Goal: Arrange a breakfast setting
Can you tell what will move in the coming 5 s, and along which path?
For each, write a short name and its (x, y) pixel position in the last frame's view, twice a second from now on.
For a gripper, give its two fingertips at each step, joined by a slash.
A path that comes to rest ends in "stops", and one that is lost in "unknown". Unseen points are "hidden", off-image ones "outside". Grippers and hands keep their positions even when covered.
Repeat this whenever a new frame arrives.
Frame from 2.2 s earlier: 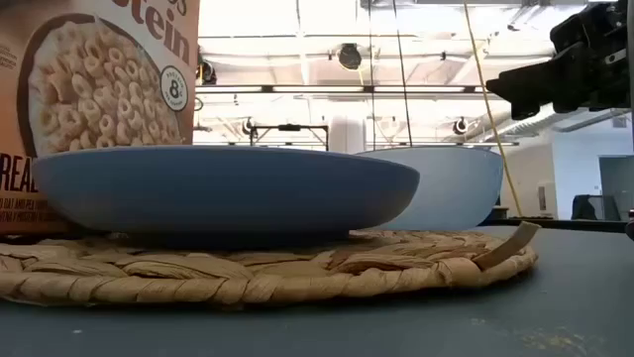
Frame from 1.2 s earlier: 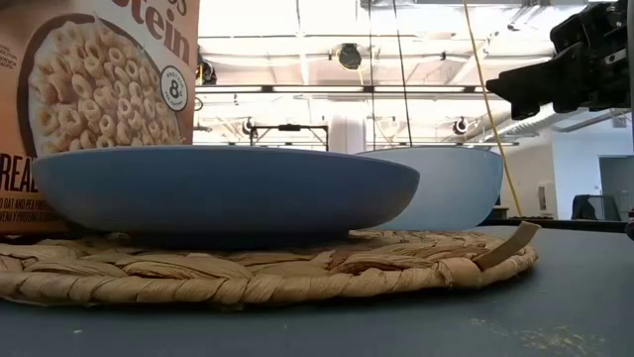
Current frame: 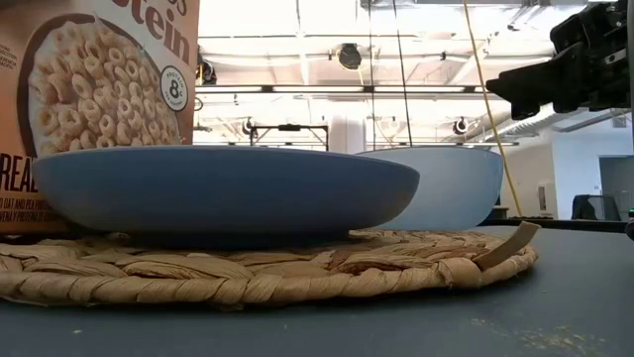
robot's left gripper: (155, 84)/(140, 70) (155, 69)/(141, 50) (139, 3)/outside outside outside outside outside outside outside outside outside

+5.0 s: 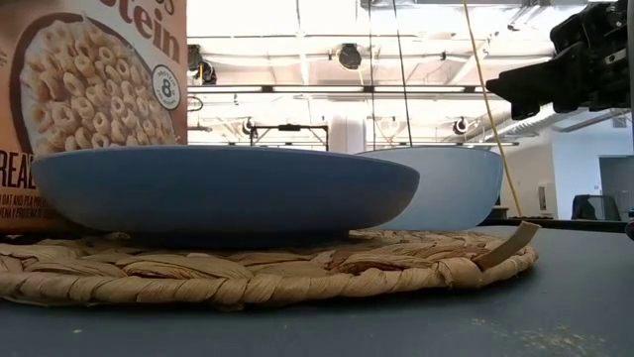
orange Cheerios cereal box: (90, 110) (95, 109) (100, 90) (153, 63) (241, 45) (281, 41) (292, 44) (318, 43) (321, 40) stops
robot's right gripper: (494, 87)/(485, 94) (494, 87)/(485, 94) (494, 87)/(485, 93) (494, 81)/(485, 88) (499, 73)/(481, 94) (503, 58)/(478, 104) outside/(476, 50) outside/(422, 32) outside/(354, 27) outside/(333, 46) outside/(333, 39)

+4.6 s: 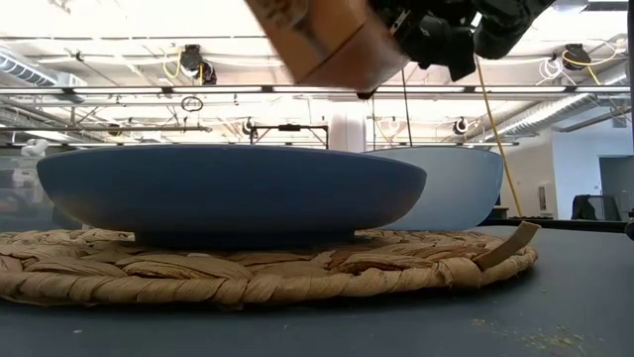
orange Cheerios cereal box: (326, 36) (319, 36) (313, 37) (310, 37) (313, 30) (324, 10) hidden hidden hidden hidden hidden
robot's right gripper: outside/(332, 51) outside/(335, 34) outside/(337, 22) outside/(336, 22) outside/(337, 21) outside outside outside outside stops

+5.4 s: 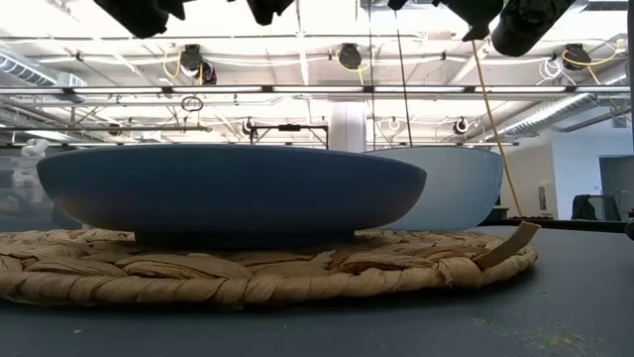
orange Cheerios cereal box: hidden hidden hidden hidden hidden hidden hidden hidden hidden (274, 11) (284, 22)
robot's right gripper: outside outside outside outside outside outside outside outside/(386, 11) outside/(421, 21) outside/(433, 33) outside/(433, 33)

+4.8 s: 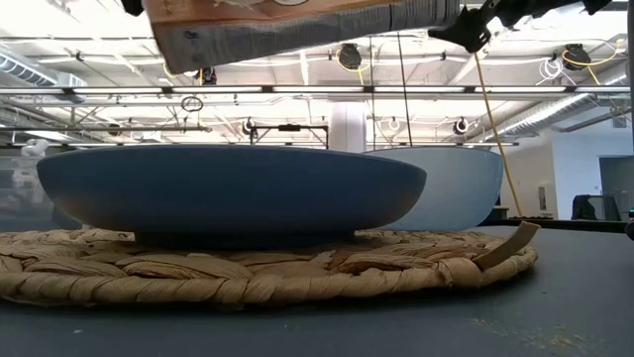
orange Cheerios cereal box: (287, 19) (280, 26) (277, 35) (272, 52) (267, 55) (266, 60) (268, 60) (269, 59) (266, 59) stops
robot's left gripper: outside outside (182, 8)/outside (198, 3)/outside (198, 6)/outside (198, 14)/outside stops

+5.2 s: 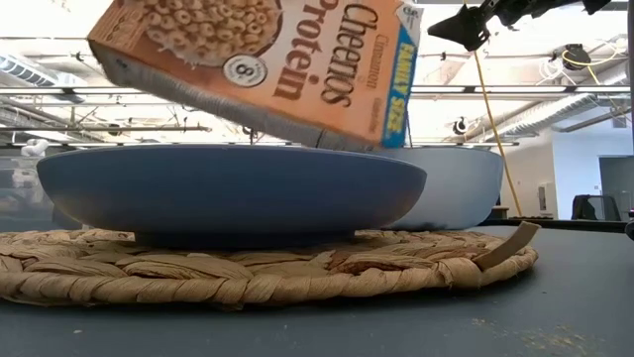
orange Cheerios cereal box: (263, 60) (259, 63) (266, 58) (269, 56) (267, 50) (262, 49) (259, 53) (265, 52) (289, 24) hidden hidden
robot's left gripper: (197, 15)/outside (196, 16)/outside (199, 12)/outside (202, 8)/outside (197, 1)/outside (194, 2)/outside (192, 2)/outside outside outside outside outside
robot's right gripper: outside/(433, 31) outside/(433, 32) outside/(433, 32) outside/(433, 32) outside/(433, 33) outside/(433, 33) outside/(433, 33) outside/(447, 14) outside/(456, 15) stops

